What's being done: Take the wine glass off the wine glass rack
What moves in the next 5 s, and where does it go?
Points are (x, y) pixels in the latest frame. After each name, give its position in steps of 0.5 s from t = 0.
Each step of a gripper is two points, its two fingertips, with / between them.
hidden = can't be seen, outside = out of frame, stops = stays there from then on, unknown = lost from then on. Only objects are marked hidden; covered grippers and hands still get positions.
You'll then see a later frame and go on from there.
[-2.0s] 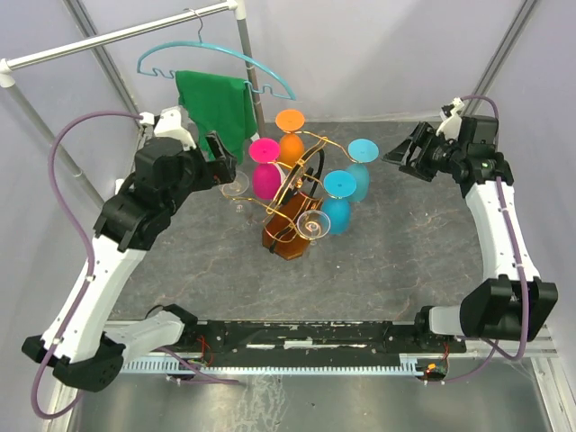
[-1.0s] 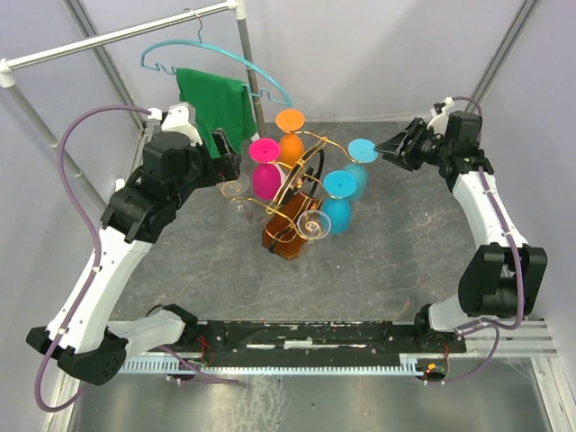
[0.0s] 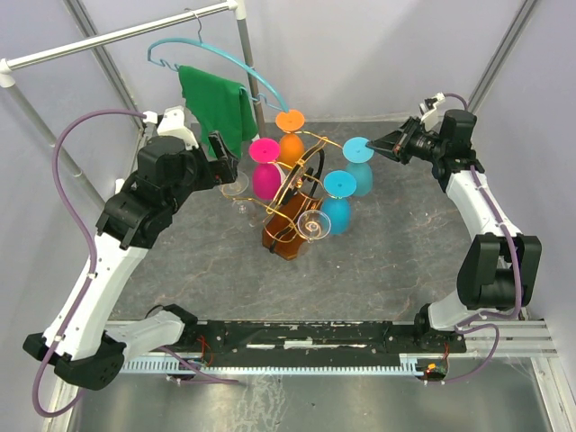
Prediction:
light blue wine glass: (358, 167) (364, 170) (355, 167) (380, 139) (422, 135) (454, 126) (466, 127) (465, 133) (456, 133) (448, 133) (447, 133)
robot's left gripper: (202, 166)/(236, 160) (197, 166)/(231, 160) (200, 171)/(233, 165) (195, 173)/(229, 167) (195, 176)/(229, 172) (196, 185)/(230, 181) (203, 185)/(237, 181) (208, 183)/(241, 181) (210, 182)/(243, 179) (212, 181)/(245, 179) (204, 184)/(237, 182)
robot's right gripper: (368, 145)/(368, 145) (376, 148)/(376, 148) (362, 150)/(362, 150) (381, 114)/(381, 114) (400, 107)/(400, 107) (425, 128)/(425, 128) (429, 133)/(429, 133) (436, 143)/(436, 143) (430, 149)/(435, 144) (392, 149)/(400, 143) (411, 103)/(428, 105)

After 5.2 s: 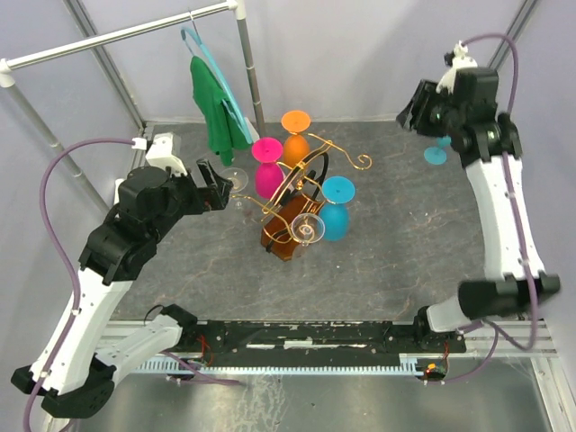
blue wine glass: (336, 208) (336, 208) (336, 208) (337, 206) (341, 203) (344, 201) (341, 209) (334, 197) (370, 191) (417, 190) (425, 125)
robot's left gripper: (198, 186)/(230, 183) (195, 192)/(227, 188) (194, 192)/(227, 188) (194, 192)/(227, 188) (194, 192)/(226, 188) (189, 196)/(222, 192) (185, 198)/(218, 194) (183, 198)/(216, 194) (177, 201)/(211, 196) stops
robot's right gripper: (400, 118)/(415, 121) (360, 186)/(366, 191) (349, 188)/(353, 192) (347, 190)/(347, 190) (343, 185)/(343, 185) (349, 184)/(349, 184) (347, 195)/(347, 195) (337, 177)/(337, 177) (370, 176)/(370, 176) (404, 175)/(404, 175) (401, 108)/(401, 108)

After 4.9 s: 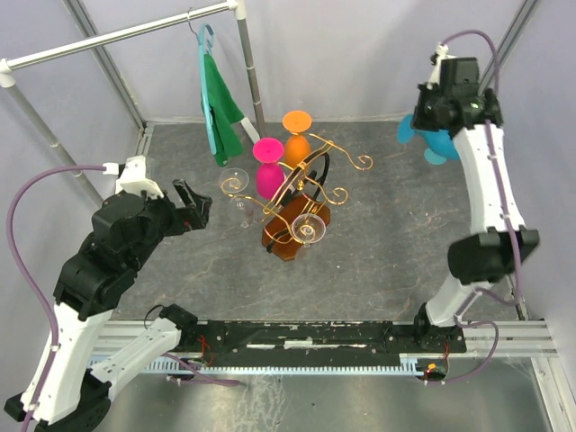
blue wine glass: (429, 138) (416, 94) (422, 91) (417, 105) (406, 117) (401, 120) stops
robot's right gripper: (412, 124)/(412, 124) (385, 104)/(385, 104) (391, 106)/(391, 106) (391, 131)/(391, 131) (388, 141)/(390, 136) (380, 148)/(384, 140) (365, 165)/(374, 154) (359, 171)/(372, 167) (332, 104)/(340, 108) (307, 109)/(313, 114) (304, 123)/(306, 125)

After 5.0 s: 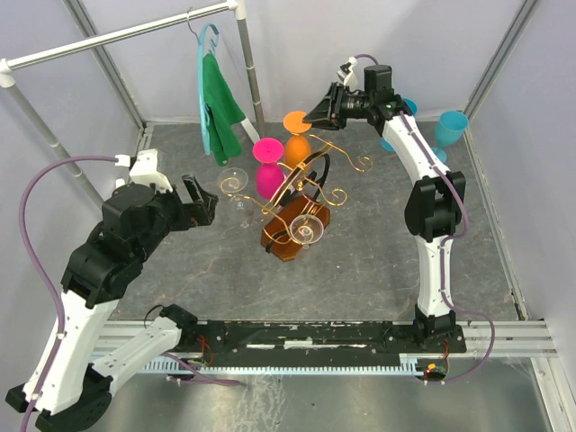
orange wine glass: (297, 139) (300, 137) (297, 132) (292, 137) (312, 136) (345, 110) (370, 92) (380, 91) (396, 100) (387, 110) (376, 112)
robot's left gripper: (182, 201)/(216, 197) (181, 201)/(214, 198) (177, 203)/(211, 199) (176, 203)/(210, 199) (175, 203)/(209, 199) (180, 203)/(214, 199) (184, 203)/(218, 199) (187, 202)/(220, 198) (193, 202)/(226, 198) stops
robot's right gripper: (304, 122)/(307, 125) (303, 121)/(303, 121) (308, 119)/(308, 119) (290, 117)/(290, 117) (318, 123)/(318, 123) (356, 88)/(356, 88) (351, 109)/(351, 109) (353, 111)/(353, 111) (375, 125)/(375, 125) (362, 129)/(362, 129) (358, 133)/(358, 133)

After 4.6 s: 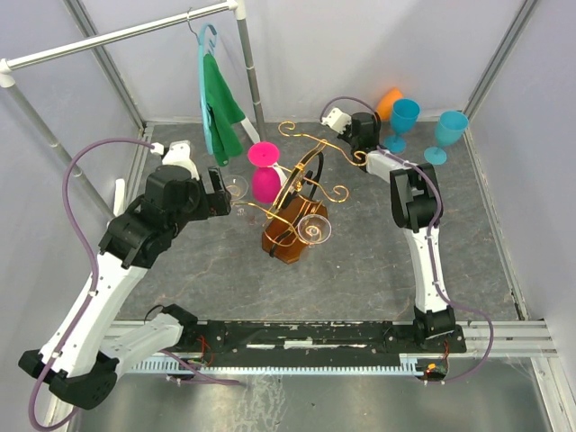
orange wine glass: (384, 111) (373, 112) (362, 114) (355, 121) (354, 125) stops
clear wine glass: (312, 237) (312, 237) (312, 237) (312, 237) (312, 237) (305, 240) (285, 239) (310, 236) (321, 237) (317, 237) (314, 237)
robot's left gripper: (194, 199)/(228, 195) (194, 201)/(228, 197) (195, 205)/(228, 201) (194, 209)/(227, 206) (192, 212)/(225, 210) (190, 214)/(223, 211) stops
robot's right gripper: (361, 129)/(361, 129) (355, 136)/(355, 136) (348, 143)/(348, 143) (345, 153)/(349, 140) (349, 166)/(353, 152) (361, 192)/(368, 179) (370, 226)/(381, 212) (381, 233)/(391, 218) (385, 234)/(395, 219) (403, 245)/(418, 232) (439, 208)/(462, 202)

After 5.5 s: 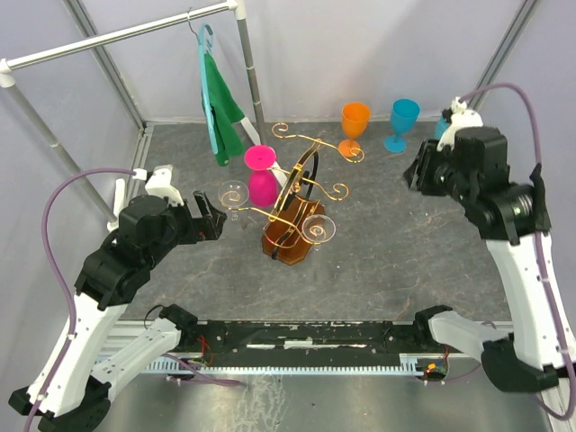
clear wine glass: (318, 237) (315, 237) (315, 237) (314, 237) (311, 238) (314, 238) (320, 238) (318, 239) (317, 242) (305, 244) (292, 237)
robot's left gripper: (192, 217)/(224, 214) (190, 218)/(222, 214) (190, 221)/(221, 217) (216, 219)/(240, 216) (262, 200)/(280, 198) (297, 216)/(318, 218) (300, 220)/(320, 222) (313, 226)/(317, 227) (314, 228)/(314, 228) (301, 229)/(301, 229) (290, 218)/(290, 218)
robot's right gripper: (404, 173)/(415, 174) (333, 220)/(340, 223) (321, 219)/(326, 222) (321, 228)/(327, 230) (329, 229)/(337, 230) (348, 223)/(358, 224) (358, 219)/(369, 221) (363, 219)/(373, 220) (365, 219)/(375, 221) (363, 219)/(374, 220) (360, 223)/(371, 224)

